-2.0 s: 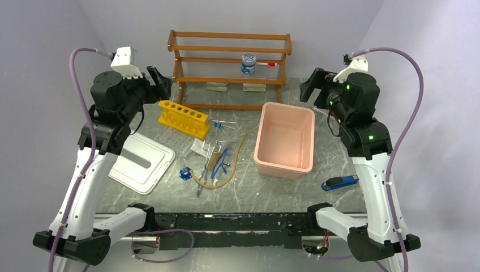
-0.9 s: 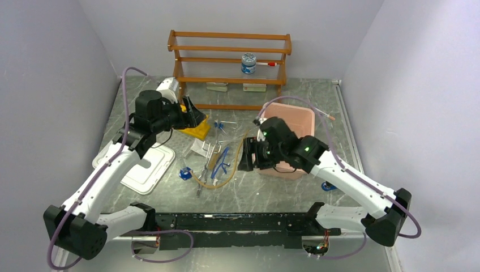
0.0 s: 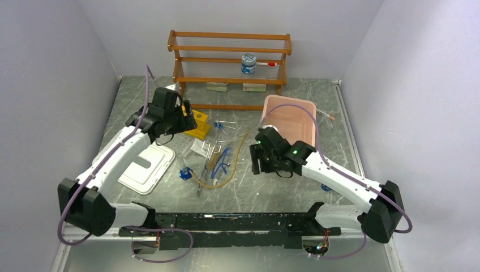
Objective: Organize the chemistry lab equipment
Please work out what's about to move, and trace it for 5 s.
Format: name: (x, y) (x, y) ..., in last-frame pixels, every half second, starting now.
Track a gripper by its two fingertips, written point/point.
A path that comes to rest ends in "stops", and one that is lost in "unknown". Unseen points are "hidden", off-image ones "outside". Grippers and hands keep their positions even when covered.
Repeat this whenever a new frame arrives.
graduated cylinder with blue base: (184, 168) (184, 168) (184, 168) (187, 168) (186, 160) (191, 139) (212, 146) (215, 148) (221, 133) (248, 128) (276, 130)
robot's left gripper: (179, 129)/(196, 125) (171, 151)/(189, 148) (177, 162)/(192, 161) (179, 159)/(188, 158) (179, 150)/(184, 150) (183, 128)/(188, 128) (202, 135)/(206, 136) (204, 136)/(208, 137) (198, 112)/(215, 115) (198, 83)/(216, 83) (212, 95)/(228, 94)
robot's right gripper: (253, 169)/(268, 167) (224, 163)/(235, 157) (219, 154)/(232, 149) (220, 152)/(232, 148) (215, 150)/(226, 144) (197, 139)/(205, 127) (203, 147)/(206, 136) (206, 148)/(208, 143) (212, 138)/(213, 134) (253, 100)/(256, 99) (274, 122)/(277, 122)

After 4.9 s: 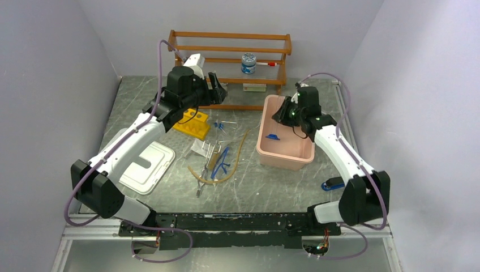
graduated cylinder with blue base: (276, 128) (272, 141) (271, 141) (272, 142) (272, 142) (272, 142) (272, 142) (272, 142) (272, 142) (272, 142) hidden
metal crucible tongs: (206, 165) (206, 165) (206, 165) (206, 165) (206, 165) (206, 165) (206, 165) (206, 164) (205, 163) (204, 153) (202, 136)
robot's left gripper: (212, 94)/(227, 93) (214, 99)/(229, 98) (210, 99)/(226, 99) (207, 106)/(222, 106) (201, 132)/(212, 131) (201, 160)/(207, 160) (204, 163)/(207, 163) (204, 161)/(209, 162) (204, 161)/(208, 162) (202, 154)/(205, 154) (197, 136)/(200, 137)
robot's right gripper: (274, 117)/(277, 118) (271, 136)/(274, 137) (268, 135)/(271, 136) (267, 120)/(275, 123) (247, 109)/(256, 111) (234, 136)/(240, 136) (234, 134)/(241, 134) (234, 134)/(240, 134) (233, 133)/(239, 133) (232, 132)/(239, 132) (228, 135)/(234, 135)

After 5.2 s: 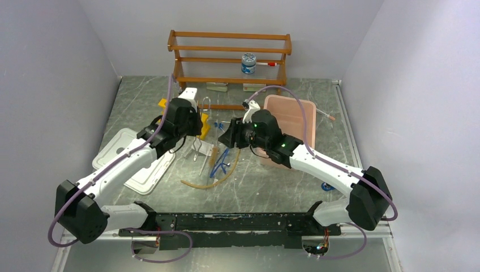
metal crucible tongs: (202, 125) (207, 110) (214, 110) (245, 102) (277, 105) (283, 123) (279, 129) (278, 132) stops
robot's left gripper: (199, 123)/(202, 124) (210, 112)/(213, 111) (211, 114)/(217, 113) (205, 101)/(222, 101) (208, 107)/(224, 108) (212, 109)/(227, 110) (217, 107)/(231, 108) (216, 106)/(231, 107) (208, 125)/(222, 125) (219, 153)/(227, 154) (220, 162)/(225, 163)
robot's right gripper: (219, 139)/(228, 137) (204, 132)/(214, 129) (207, 129)/(207, 129) (231, 110)/(231, 110) (282, 119)/(282, 119) (279, 136)/(279, 136) (275, 140)/(276, 140) (273, 134)/(282, 137) (269, 111)/(278, 113) (251, 123)/(258, 124) (254, 120)/(261, 122)

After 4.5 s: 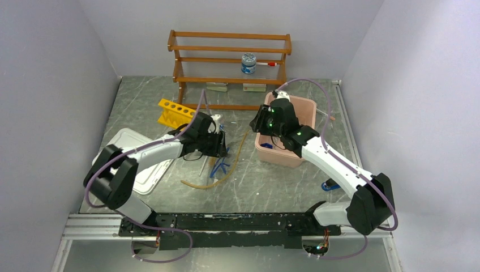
blue safety glasses: (221, 164) (219, 158) (218, 152) (218, 144) (226, 127) (228, 127) (235, 124) (248, 111) (267, 107) (284, 126) (290, 138)
robot's left gripper: (219, 153)/(227, 155) (220, 162)/(225, 164) (223, 164)/(223, 164) (227, 146)/(228, 146) (236, 129)/(236, 129) (237, 128)/(237, 128) (235, 122)/(238, 124) (230, 118)/(240, 122) (226, 111)/(238, 119) (227, 118)/(241, 124) (230, 119)/(244, 124)
robot's right gripper: (251, 123)/(258, 124) (254, 120)/(261, 122) (254, 120)/(261, 122) (245, 126)/(254, 127) (233, 118)/(238, 119) (230, 115)/(233, 116) (231, 113)/(231, 113) (234, 107)/(234, 107) (267, 96)/(267, 96) (277, 116)/(277, 116) (284, 128)/(284, 128)

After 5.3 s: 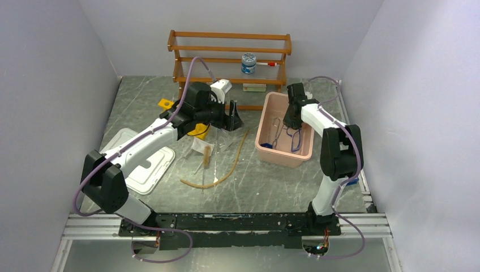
test tube brush: (205, 164) (205, 164) (205, 164) (205, 164) (206, 163) (206, 155) (203, 133) (189, 119) (185, 112) (222, 99) (229, 102)
amber rubber tubing: (223, 171) (223, 171) (223, 171) (223, 171) (223, 171) (223, 168) (223, 158) (221, 156) (219, 161) stops
robot's left gripper: (230, 119)/(243, 125) (230, 117)/(244, 122) (216, 126)/(231, 128) (200, 159)/(211, 160) (202, 171)/(206, 171) (206, 170)/(206, 170) (204, 142)/(204, 142) (189, 124)/(189, 124) (188, 112)/(188, 112) (228, 110)/(228, 110) (228, 116)/(233, 117)
robot's right gripper: (288, 126)/(289, 126) (289, 125)/(294, 127) (271, 106)/(279, 108) (244, 117)/(252, 118) (245, 120)/(252, 121) (247, 121)/(254, 122) (245, 124)/(253, 124) (241, 130)/(250, 129) (238, 131)/(247, 129) (224, 131)/(232, 127) (225, 126)/(225, 126)

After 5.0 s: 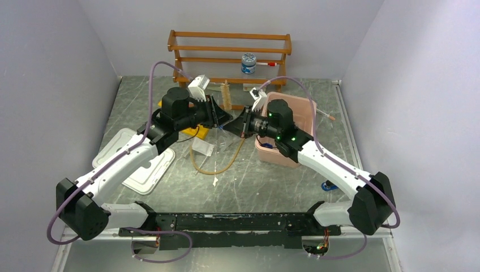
test tube brush: (227, 102) (257, 95) (276, 108) (271, 123) (271, 125) (271, 126) (271, 126) (271, 126) hidden (271, 126) (271, 126)
amber rubber tubing: (219, 161) (219, 161) (219, 161) (219, 161) (219, 161) (219, 161) (219, 160) (219, 154) (208, 140) (193, 137) (193, 139)
robot's left gripper: (229, 116)/(232, 117) (218, 113)/(233, 116) (214, 118)/(232, 121) (210, 132)/(228, 134) (198, 143)/(215, 143) (185, 160)/(195, 158) (193, 161)/(195, 160) (196, 136)/(196, 136) (190, 109)/(190, 109) (186, 101)/(186, 101) (186, 102)/(186, 102)
robot's right gripper: (224, 127)/(224, 127) (252, 117)/(252, 117) (269, 131)/(269, 131) (265, 139)/(266, 140) (267, 130)/(275, 133) (270, 119)/(278, 122) (269, 116)/(277, 119) (257, 111)/(265, 111) (208, 135)/(217, 122) (190, 146)/(196, 134) (188, 141)/(188, 141)

